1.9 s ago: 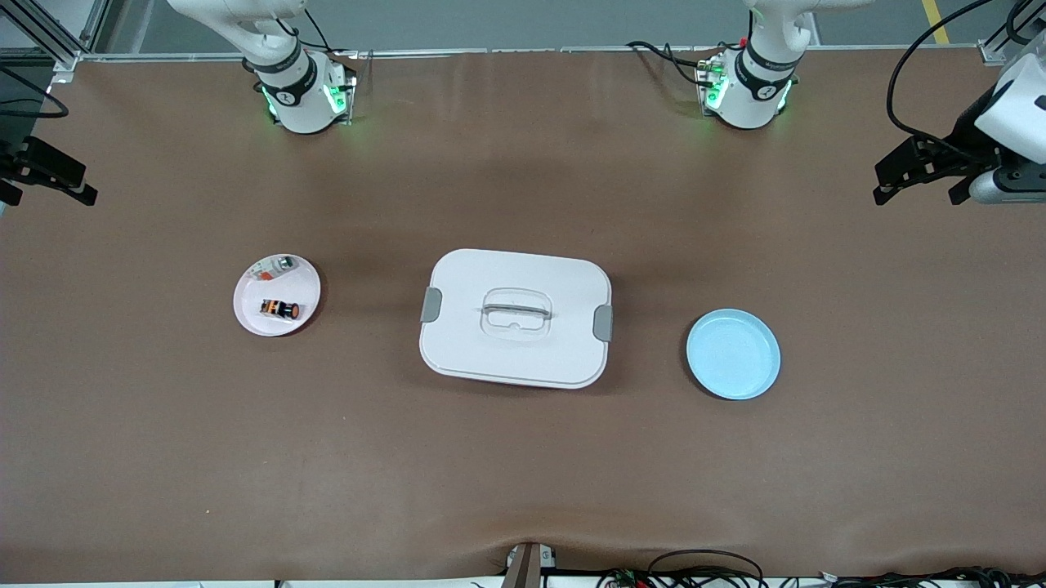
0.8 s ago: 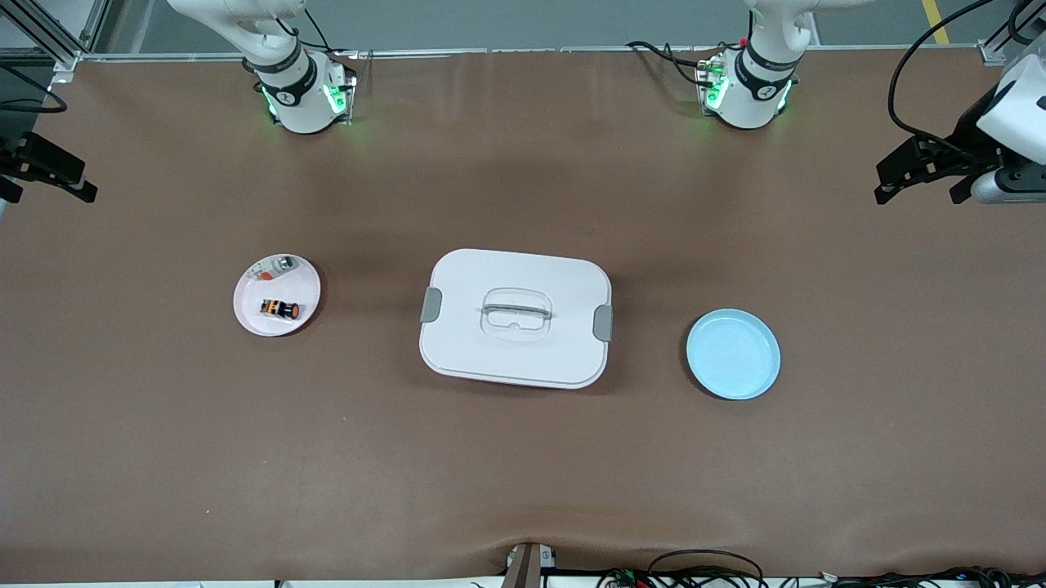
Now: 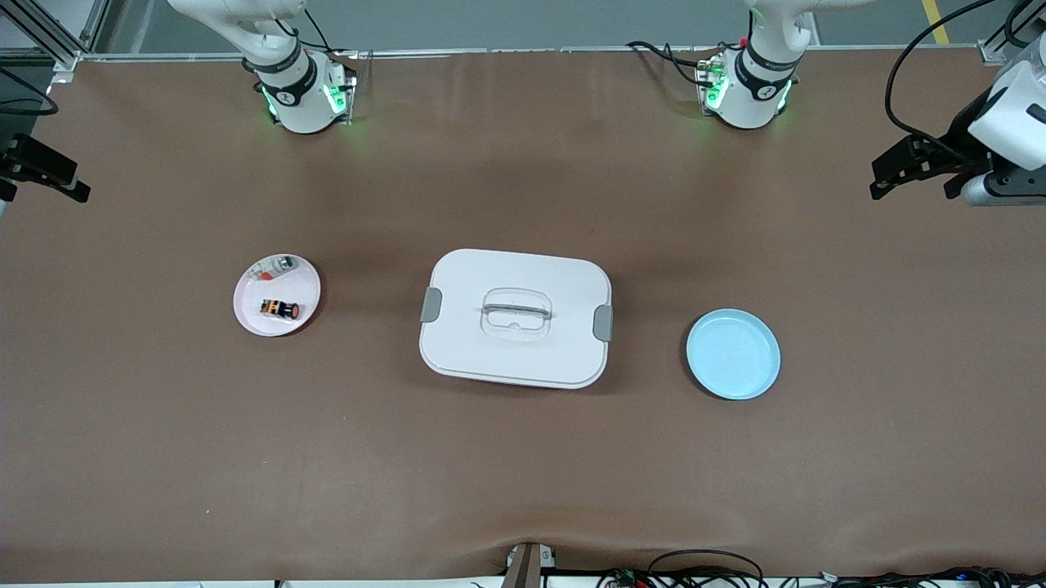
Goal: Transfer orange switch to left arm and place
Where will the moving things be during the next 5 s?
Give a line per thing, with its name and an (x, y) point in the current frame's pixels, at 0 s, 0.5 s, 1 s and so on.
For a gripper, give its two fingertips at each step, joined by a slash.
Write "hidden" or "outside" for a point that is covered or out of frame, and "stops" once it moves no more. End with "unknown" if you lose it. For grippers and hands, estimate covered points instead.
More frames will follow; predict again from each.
robot's right gripper: (17, 196)/(86, 197) (19, 200)/(84, 202) (45, 222)/(105, 226) (119, 256)/(169, 263) (163, 266)/(210, 273) (200, 274)/(242, 284) (227, 287)/(268, 296) (244, 298)/(285, 305) (252, 303)/(292, 310) stops

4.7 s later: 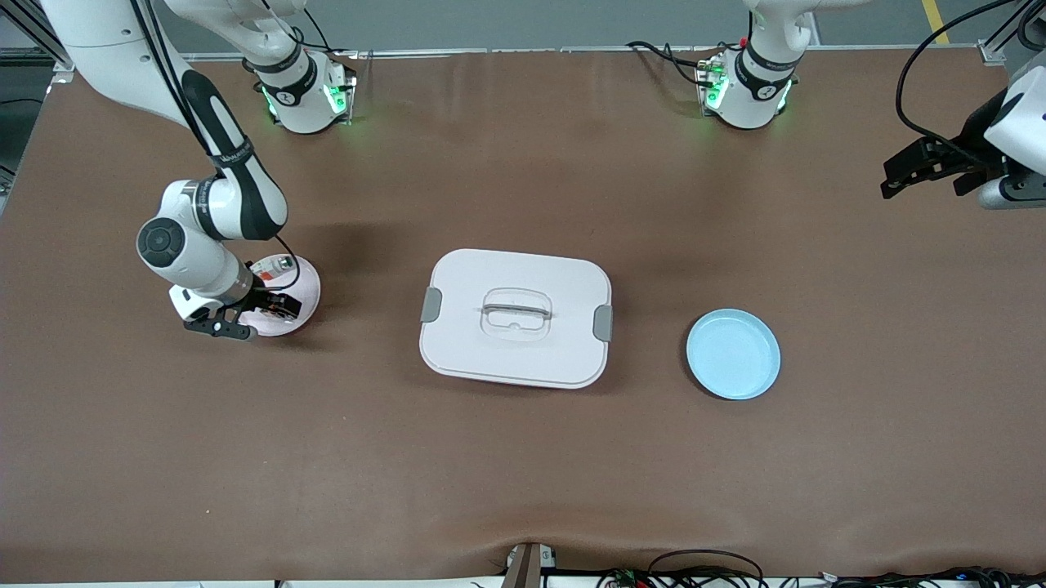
orange and black switch: (279, 309) (279, 309) (279, 309) (279, 309) (284, 305) (294, 297) (327, 286) (378, 274) (440, 270) (503, 266) (557, 261)
robot's left gripper: (887, 192)/(953, 190) (888, 191)/(953, 189) (886, 188)/(952, 185) (884, 182)/(949, 179) (892, 181)/(956, 178) (891, 181)/(955, 177) (894, 179)/(959, 176) (892, 178)/(957, 174) (890, 178)/(955, 175) (888, 181)/(952, 178) (851, 177)/(901, 183)
robot's right gripper: (252, 307)/(292, 314) (255, 310)/(294, 317) (256, 310)/(295, 316) (263, 310)/(293, 315) (264, 304)/(293, 310) (276, 288)/(304, 300) (317, 272)/(344, 292) (378, 261)/(399, 291) (449, 256)/(465, 293) (506, 252)/(516, 294) (563, 254)/(567, 298)

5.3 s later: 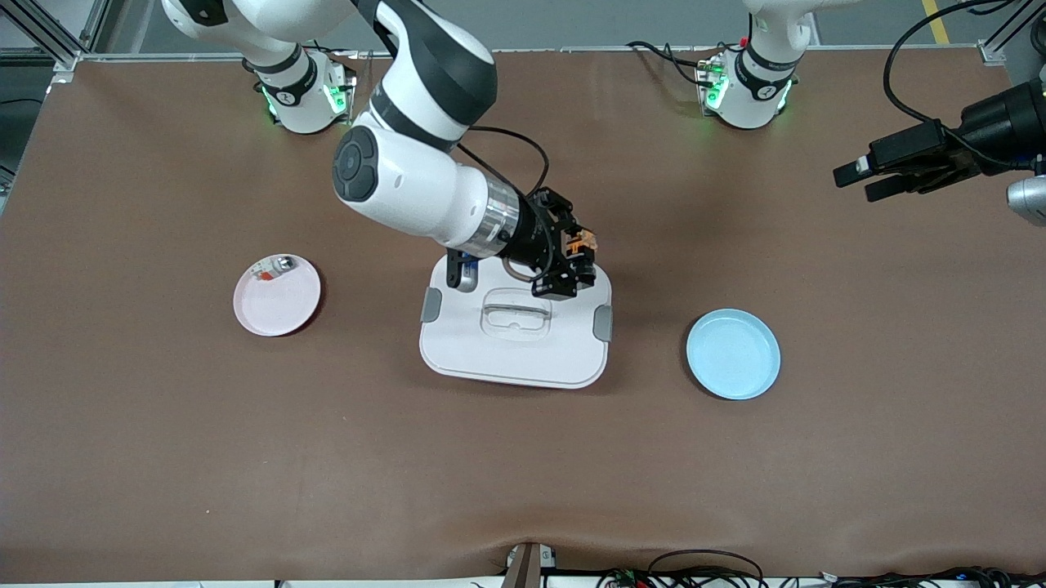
orange and black switch: (580, 250) (605, 232) (621, 223) (628, 221) (632, 220) (634, 220) (634, 220) (636, 222) (644, 236) (704, 238) (758, 236)
robot's left gripper: (839, 179)/(866, 193) (787, 167)/(809, 197) (716, 161)/(745, 196) (658, 186)/(692, 217) (644, 212)/(680, 236) (621, 208)/(660, 230) (622, 214)/(649, 228) (625, 217)/(643, 226) (628, 219)/(646, 226) (687, 221)/(707, 227) (767, 232)/(789, 234)
robot's right gripper: (587, 239)/(589, 283) (611, 219)/(612, 264) (631, 211)/(631, 256) (641, 207)/(640, 252) (646, 205)/(644, 251) (649, 208)/(646, 254) (649, 209)/(646, 255) (649, 210)/(646, 256) (646, 204)/(641, 265) (622, 212)/(624, 272) (543, 199)/(568, 250)

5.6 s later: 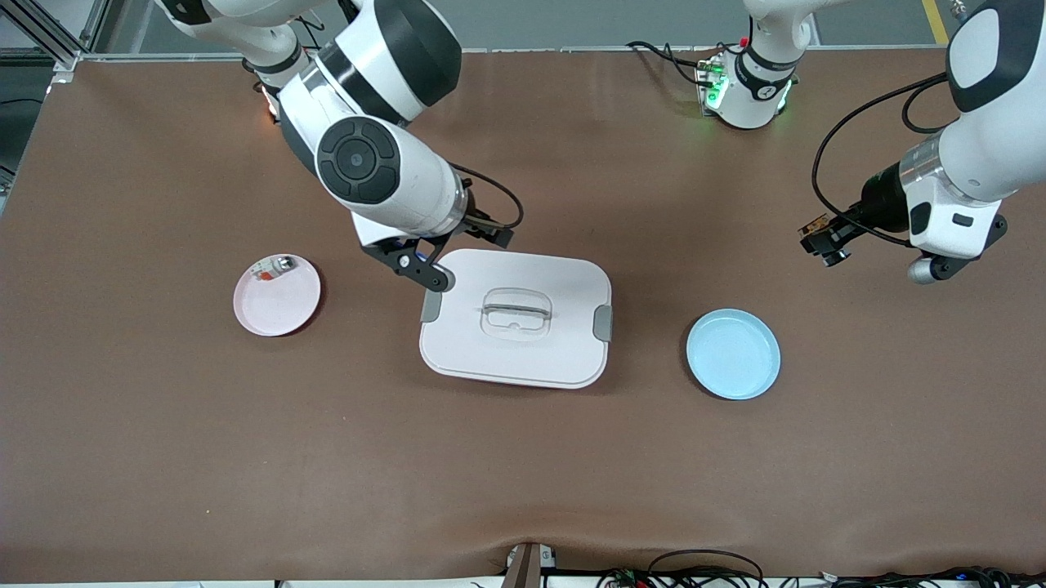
orange and black switch: (817, 232) (804, 258) (789, 283) (770, 298) (759, 320) (748, 336) (736, 342) (732, 343) stops
robot's left gripper: (808, 245)/(825, 233) (812, 266)/(821, 247) (786, 298)/(787, 278) (768, 308)/(767, 290) (760, 329)/(759, 311) (745, 350)/(743, 331) (733, 352)/(732, 334) (726, 354)/(726, 337) (727, 358)/(726, 336) (735, 378)/(731, 337) (738, 383)/(732, 341)
robot's right gripper: (447, 207)/(497, 233) (342, 229)/(402, 233) (189, 230)/(253, 221) (146, 222)/(210, 218) (93, 225)/(156, 224) (70, 225)/(132, 227) (61, 226)/(124, 229) (74, 225)/(138, 224) (66, 233)/(132, 232) (70, 237)/(134, 236) (60, 229)/(125, 228)

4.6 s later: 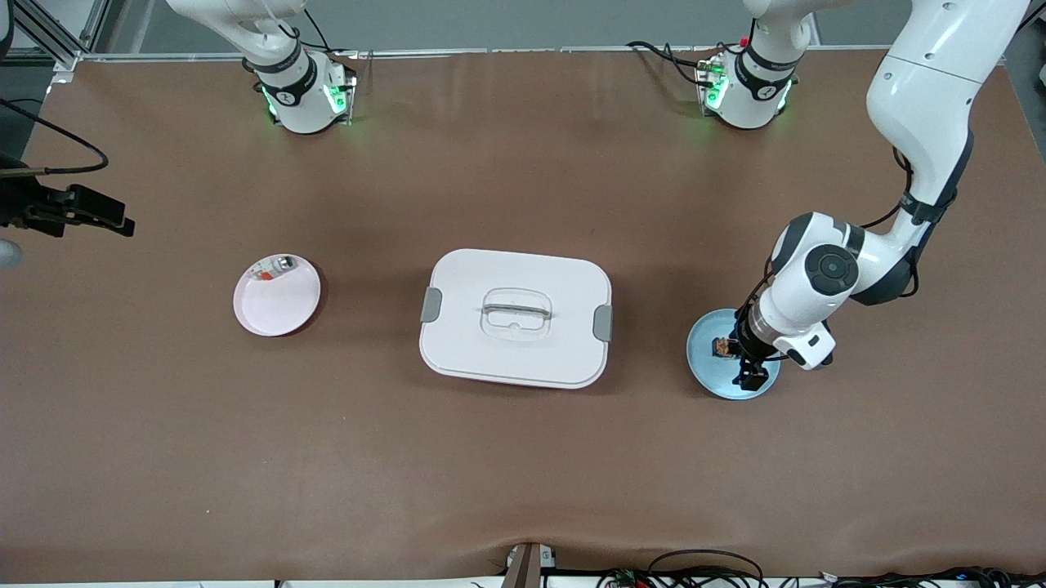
robot's left gripper: (737, 381)/(733, 339) (737, 384)/(732, 342) (735, 374)/(739, 334) (733, 349)/(757, 320) (738, 333)/(778, 325) (759, 328)/(802, 324) (800, 318)/(848, 314) (833, 287)/(885, 284) (862, 259)/(922, 260) (896, 222)/(963, 222) (897, 203)/(965, 203)
robot's right gripper: (66, 231)/(131, 230) (55, 228)/(122, 227) (47, 225)/(114, 225) (38, 218)/(105, 218) (35, 214)/(104, 209) (32, 212)/(102, 207) (31, 212)/(101, 207) (28, 209)/(97, 209) (23, 216)/(92, 216) stops

